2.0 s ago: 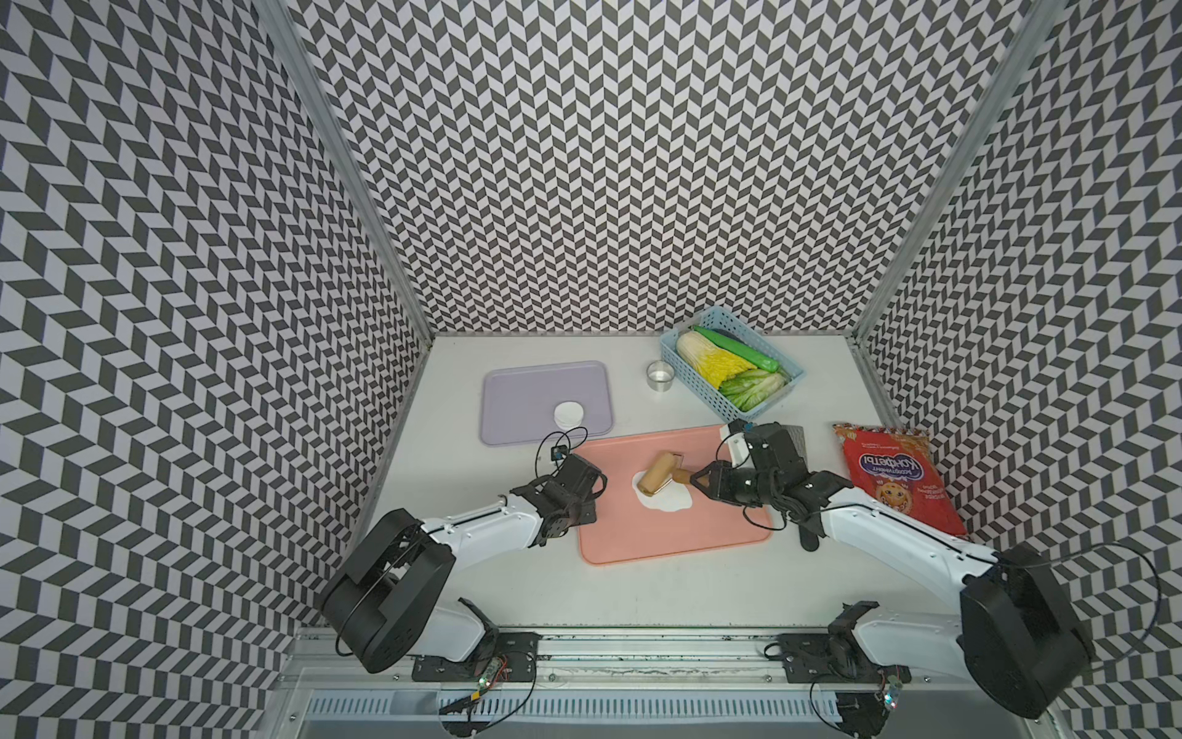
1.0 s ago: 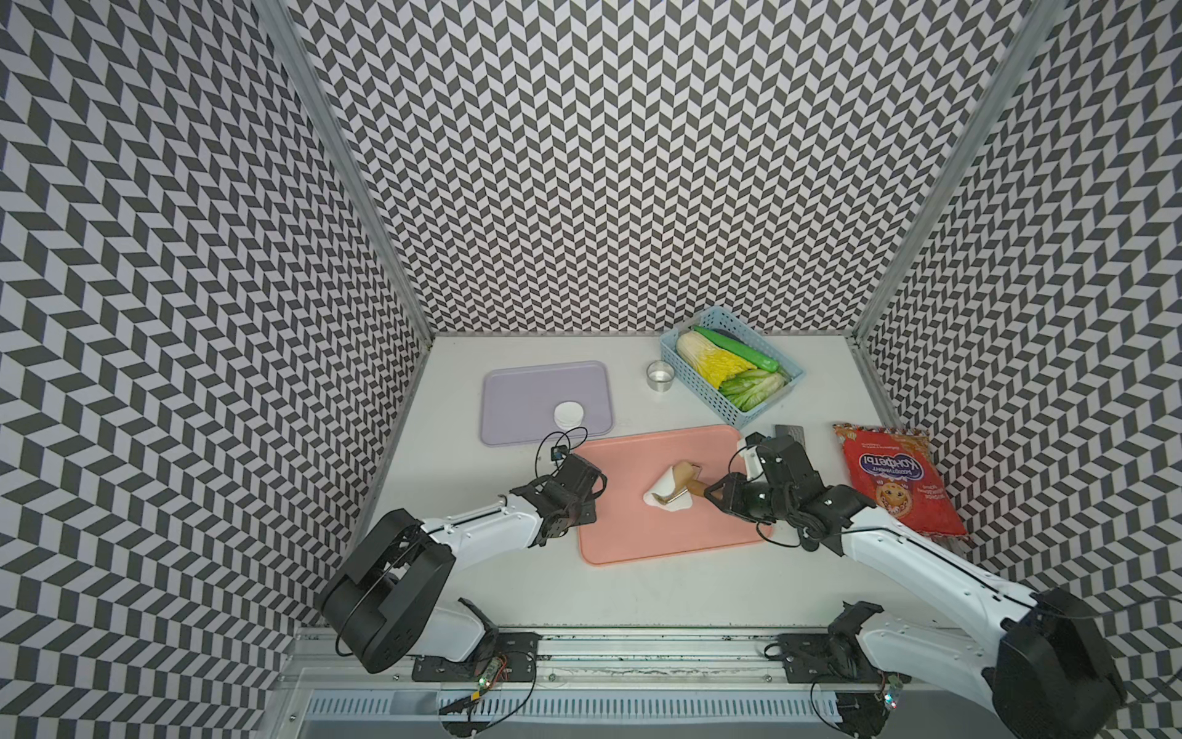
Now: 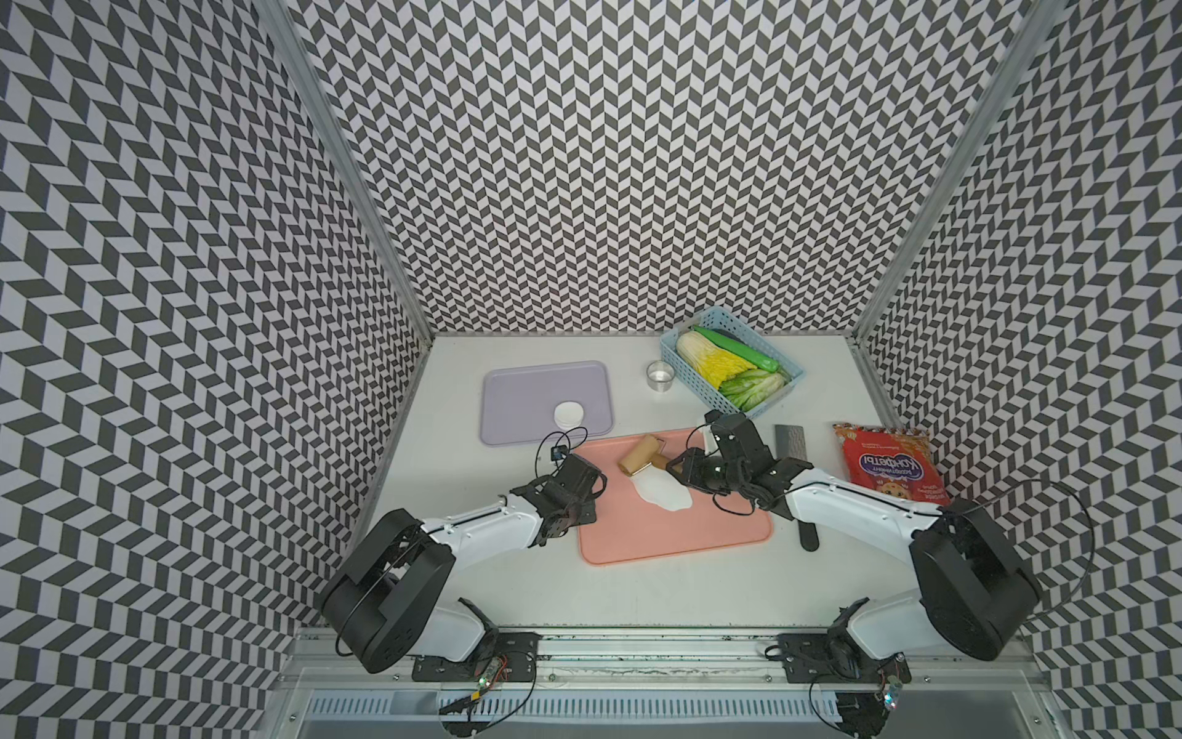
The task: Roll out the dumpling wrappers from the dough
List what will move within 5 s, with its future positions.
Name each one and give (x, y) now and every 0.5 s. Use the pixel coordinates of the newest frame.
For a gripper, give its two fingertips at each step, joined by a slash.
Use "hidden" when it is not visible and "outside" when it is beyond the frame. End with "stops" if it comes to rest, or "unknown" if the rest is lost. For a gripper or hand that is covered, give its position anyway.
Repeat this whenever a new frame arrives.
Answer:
wooden dough roller: (663, 462) (660, 453) (660, 456) (658, 472) (689, 488) (692, 487) (687, 482) (708, 497) (703, 496) (698, 495) (677, 486)
robot's right gripper: (669, 470)/(678, 474) (665, 465)/(676, 469) (683, 477)/(694, 479) (674, 488)/(685, 490) (693, 486)/(704, 489) (704, 491)/(715, 495) (687, 478)/(697, 482) (714, 503)/(724, 509) (699, 488)/(709, 494) (699, 489)/(710, 493) (691, 503)/(701, 506)

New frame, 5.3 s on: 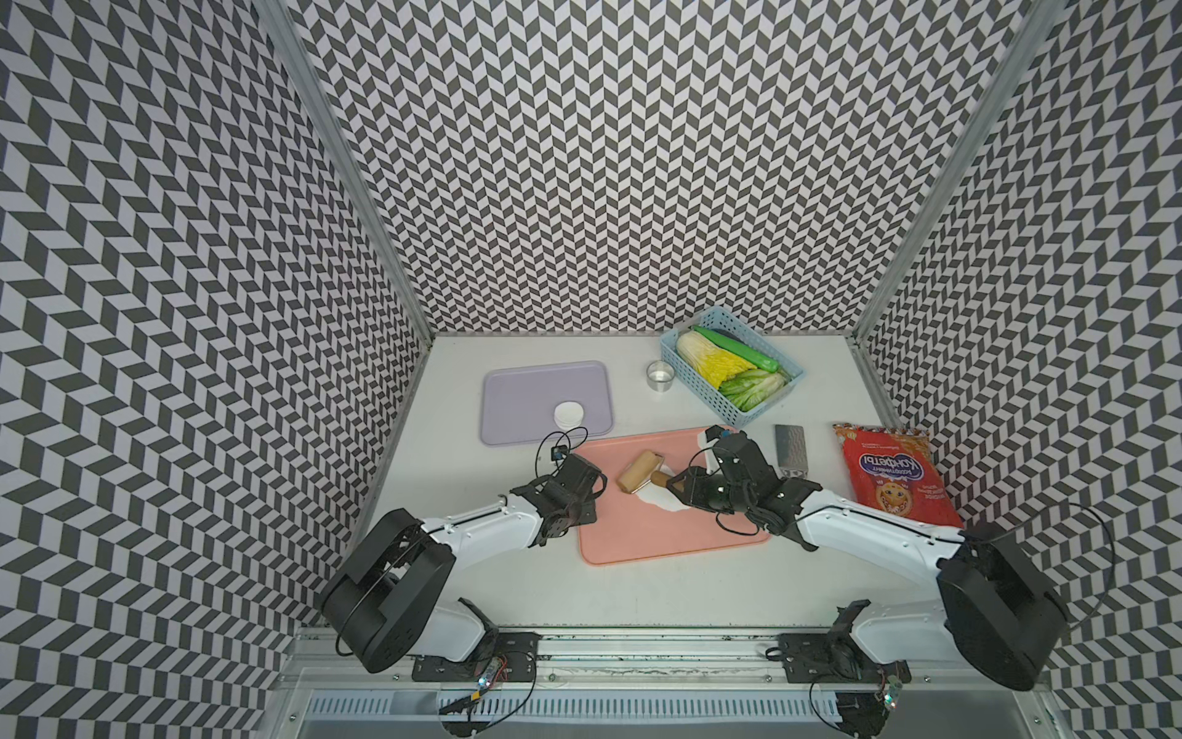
wooden dough roller: (659, 479) (693, 459) (732, 450) (778, 476) (769, 475) (764, 485) (762, 493) stops
robot's left gripper: (577, 505)/(578, 505) (576, 505)/(578, 505) (567, 507)/(569, 507) (560, 511)/(562, 511) (558, 510)/(559, 510) (557, 510)/(558, 510) (556, 510)/(558, 509) (544, 511)/(563, 506) (555, 474)/(586, 466) (613, 403)/(641, 400) (629, 385)/(651, 382)
robot's right gripper: (671, 486)/(681, 490) (674, 476)/(685, 479) (749, 452)/(760, 457) (783, 480)/(795, 488) (773, 480)/(783, 488) (761, 503)/(774, 513) (756, 514)/(775, 527) (757, 503)/(780, 517) (749, 489)/(771, 499) stops

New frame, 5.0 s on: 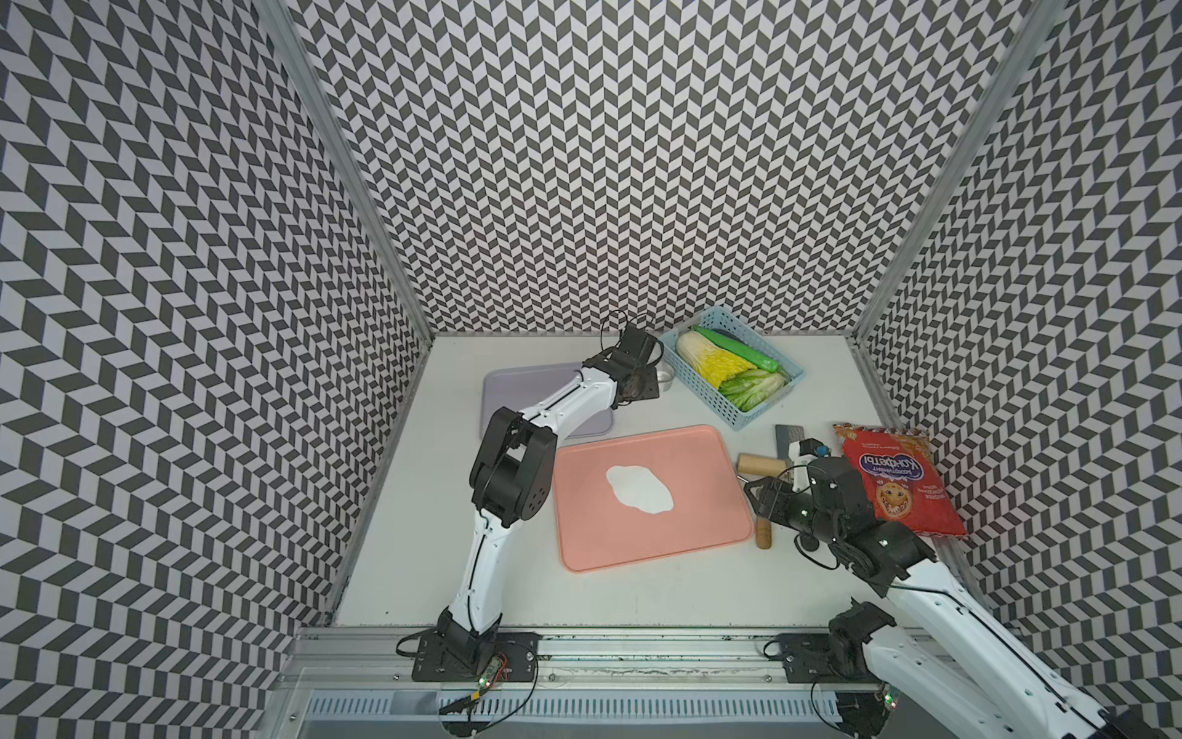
metal ring cutter: (659, 375) (659, 376) (658, 379) (655, 383) (650, 398) (637, 442) (635, 465) (637, 473) (636, 479) stops
robot's left gripper: (629, 387)/(651, 383) (633, 378)/(654, 374) (641, 373)/(657, 370) (645, 376)/(647, 376) (630, 382)/(632, 382) (619, 444)/(622, 444) (623, 461)/(626, 461) (625, 465)/(627, 465) (623, 468)/(625, 468) (624, 478)/(627, 478) (627, 478)/(629, 478)
robot's right gripper: (744, 487)/(766, 495) (747, 491)/(769, 498) (749, 491)/(770, 499) (750, 491)/(771, 499) (741, 486)/(761, 492) (687, 464)/(701, 465) (649, 465)/(661, 465) (652, 465)/(656, 465) (652, 466)/(653, 466) (653, 474)/(654, 475) (656, 475)/(657, 475)

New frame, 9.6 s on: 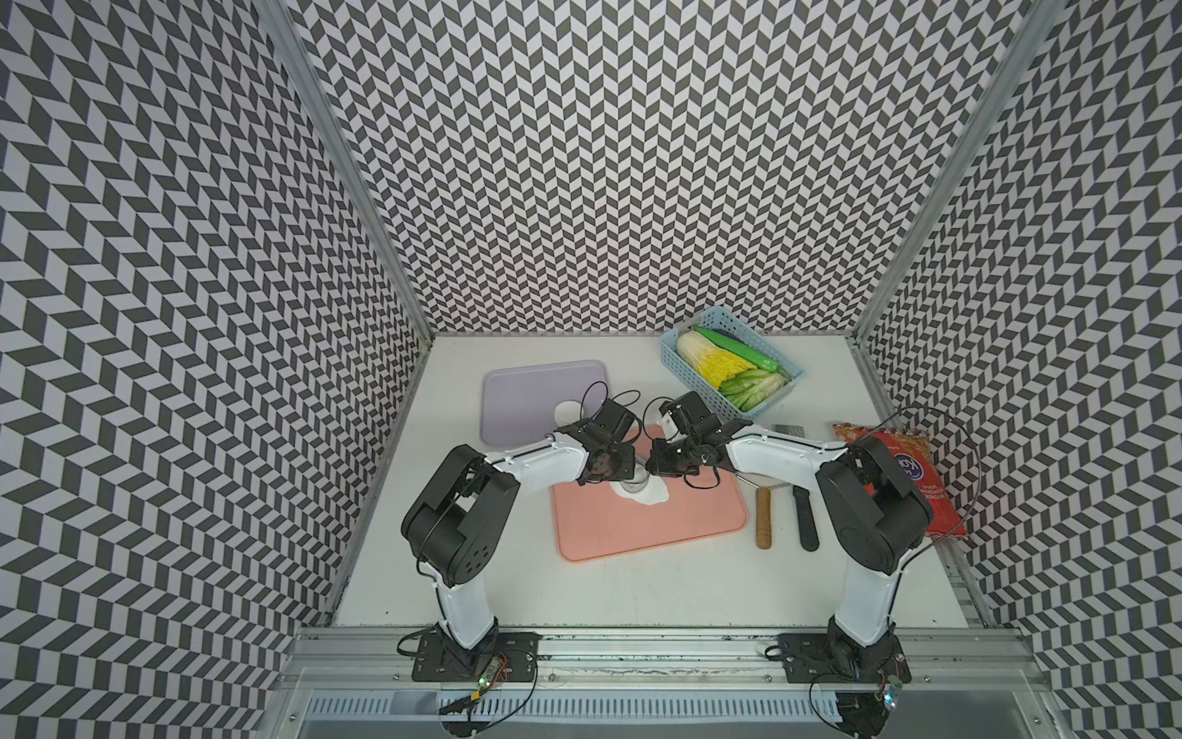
robot's right gripper: (647, 468)/(648, 468) (646, 469)/(647, 469) (646, 468)/(647, 469) (646, 469)/(647, 469) (647, 469)/(648, 469) (647, 469)/(648, 470) (646, 465)/(647, 465) (645, 467)/(650, 468) (648, 469)/(657, 471) (660, 466)/(680, 470) (671, 491)/(691, 497)

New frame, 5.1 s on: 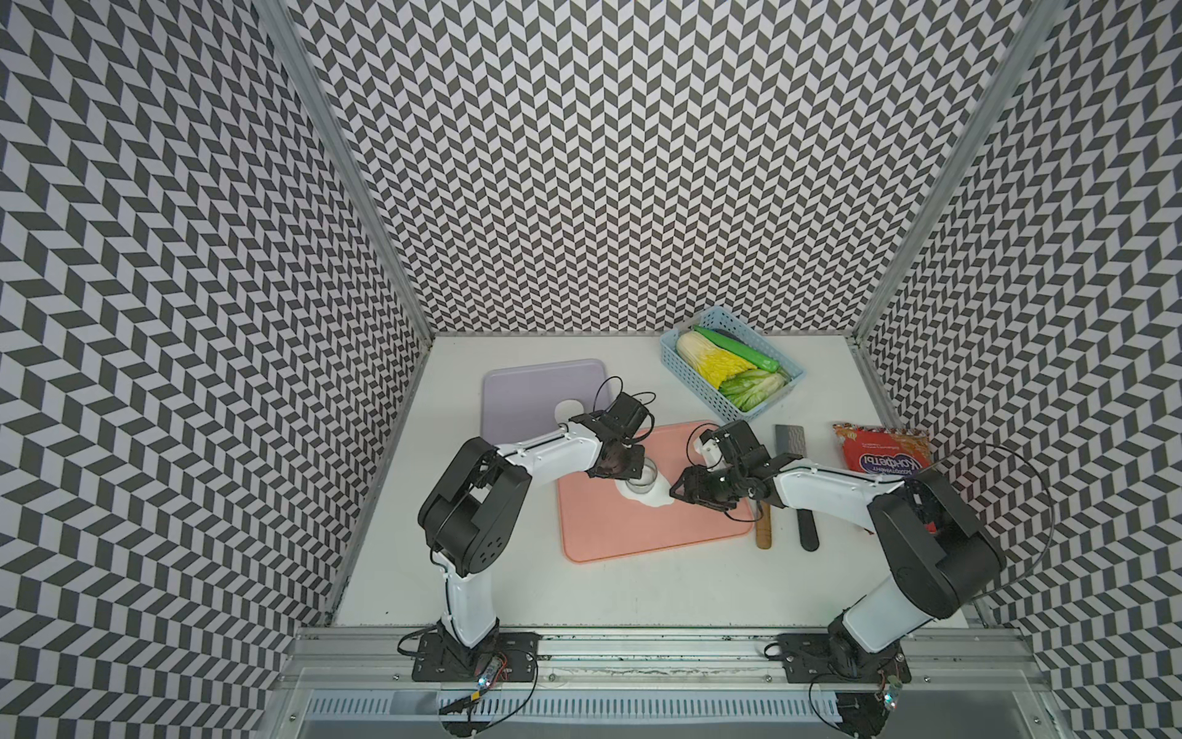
robot's right gripper: (670, 492)/(690, 498) (654, 491)/(671, 496) (653, 493)/(667, 497) (660, 497)/(677, 500) (652, 501)/(668, 505) (651, 495)/(664, 498) (657, 486)/(674, 489) (651, 492)/(667, 494) (649, 495)/(661, 496) (648, 496)/(660, 495) (655, 490)/(672, 489)

